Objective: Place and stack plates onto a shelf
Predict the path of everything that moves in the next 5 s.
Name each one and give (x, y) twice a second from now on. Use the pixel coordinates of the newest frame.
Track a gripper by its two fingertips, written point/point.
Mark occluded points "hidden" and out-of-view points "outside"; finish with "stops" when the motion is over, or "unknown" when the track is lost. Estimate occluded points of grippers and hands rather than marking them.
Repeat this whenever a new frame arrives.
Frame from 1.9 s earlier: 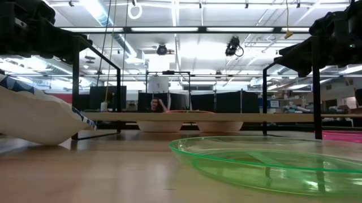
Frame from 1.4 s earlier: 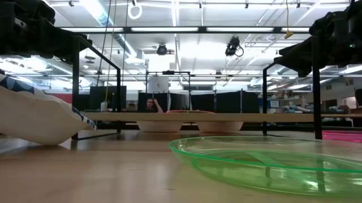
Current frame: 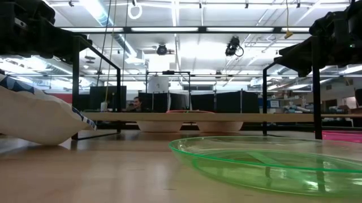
robot's right gripper: (278, 54)/(274, 61) (278, 48)/(272, 60) (278, 41)/(272, 60) (283, 7)/(276, 30) (253, 19)/(260, 36) (222, 39)/(233, 50) (210, 74)/(222, 83) (205, 95)/(216, 105) (203, 106)/(215, 116) (201, 107)/(213, 118) (201, 107)/(212, 118)

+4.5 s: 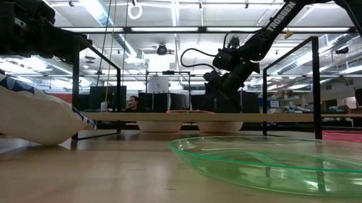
orange translucent plate: (191, 114) (191, 114) (189, 114) (188, 115) (188, 115) (188, 115) (188, 115) (190, 113) (191, 97) (204, 60) (228, 55)
robot's right gripper: (201, 107)/(213, 118) (201, 107)/(212, 118) (203, 109)/(210, 116) (204, 111)/(210, 116) (205, 111)/(210, 116) (206, 112)/(209, 115) (207, 113)/(208, 114) (208, 113)/(208, 113) (206, 100)/(206, 100) (213, 63)/(213, 63) (237, 58)/(237, 58)

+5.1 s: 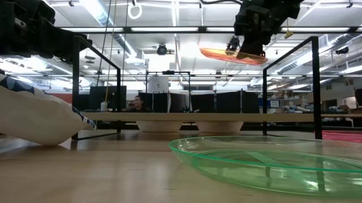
orange translucent plate: (234, 56) (236, 75) (240, 103) (244, 107) (244, 107) stops
robot's left gripper: (92, 43)/(87, 39) (92, 43)/(87, 39) (92, 43)/(87, 39) (92, 43)/(87, 39) (92, 43)/(87, 39) (92, 43)/(87, 39) (92, 43)/(87, 39) (92, 43)/(87, 39) (91, 23)/(86, 16) (92, 5)/outside outside
robot's right gripper: (237, 59)/(237, 59) (235, 72)/(235, 72) (235, 93)/(235, 93) (238, 101)/(238, 101) (237, 102)/(237, 102) (237, 101)/(237, 102) (237, 101)/(237, 103) (235, 100)/(234, 102) stops

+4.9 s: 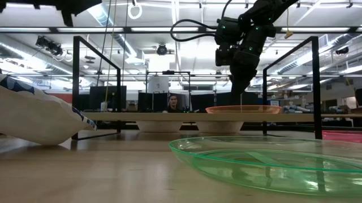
robot's left gripper: outside outside (120, 25)/(126, 20) (126, 69)/(133, 64) (124, 89)/(132, 84) (129, 102)/(136, 97) (133, 113)/(141, 108) (131, 116)/(139, 112) (132, 126)/(140, 122) (134, 125)/(139, 123) (136, 124)/(137, 123)
robot's right gripper: (232, 99)/(232, 101) (231, 98)/(230, 101) (229, 98)/(229, 100) (229, 98)/(229, 100) (227, 97)/(227, 100) (226, 96)/(225, 99) stops

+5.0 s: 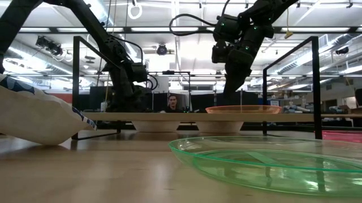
blue-patterned paper bowl: (156, 124) (158, 120) (165, 98) (167, 71) (165, 43) (158, 28) (161, 73) (158, 98) (157, 101) (159, 101) (161, 101)
robot's left gripper: (136, 124)/(137, 123) (141, 117)/(141, 117) (149, 93)/(149, 93) (152, 63)/(152, 63) (154, 46)/(154, 46) (156, 34)/(156, 34) (155, 75)/(155, 75) (152, 92)/(152, 92) (151, 99)/(151, 99) (151, 99)/(151, 99) (154, 101)/(154, 98)
robot's right gripper: (225, 96)/(224, 98) (225, 96)/(224, 98) (225, 81)/(224, 84) (238, 56)/(237, 60) (246, 39)/(245, 44) stops

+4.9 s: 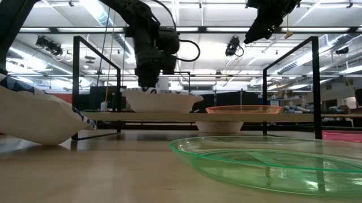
blue-patterned paper bowl: (29, 112) (29, 112) (29, 112) (29, 112) (29, 112) (29, 112) (29, 112) (29, 112) (29, 112) (29, 112) (22, 118)
robot's left gripper: (153, 100)/(154, 98) (154, 101)/(155, 98) (155, 94)/(156, 90) (156, 64)/(156, 58) (137, 32)/(139, 21) (84, 31)/(87, 19) outside/(1, 22) outside outside outside outside

